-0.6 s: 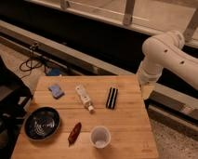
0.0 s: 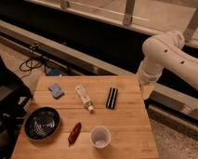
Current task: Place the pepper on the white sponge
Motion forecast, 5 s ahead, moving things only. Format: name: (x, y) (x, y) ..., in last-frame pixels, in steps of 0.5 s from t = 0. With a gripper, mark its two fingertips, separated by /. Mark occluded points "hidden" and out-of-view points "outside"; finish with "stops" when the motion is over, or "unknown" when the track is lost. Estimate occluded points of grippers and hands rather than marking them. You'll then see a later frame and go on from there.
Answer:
robot gripper with yellow fingers: (145, 99)/(142, 94) (143, 100)/(140, 94) (141, 100)/(138, 95) (139, 101)/(136, 95) (138, 101)/(134, 96) (136, 101)/(132, 96) (134, 102)/(130, 97) (132, 102)/(128, 97) (130, 103)/(126, 97) (128, 103)/(124, 98) (123, 105)/(119, 100)

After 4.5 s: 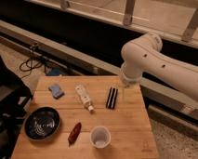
robot gripper with yellow fingers: (128, 103)/(124, 98) (123, 105)/(119, 100) (118, 107)/(114, 102) (113, 110)/(109, 104) (108, 112)/(104, 107) (103, 114)/(99, 109) (99, 116)/(95, 111) (94, 119)/(90, 113) (89, 121)/(85, 115) (84, 123)/(80, 118) (79, 125)/(75, 120)

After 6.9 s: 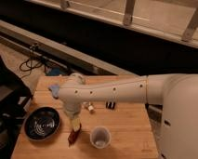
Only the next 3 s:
robot gripper with yellow fingers: (76, 131)/(72, 126) (76, 132)/(72, 127) (76, 133)/(72, 128) (76, 134)/(71, 129) (76, 135)/(71, 130) (76, 136)/(71, 131) (76, 137)/(71, 132)

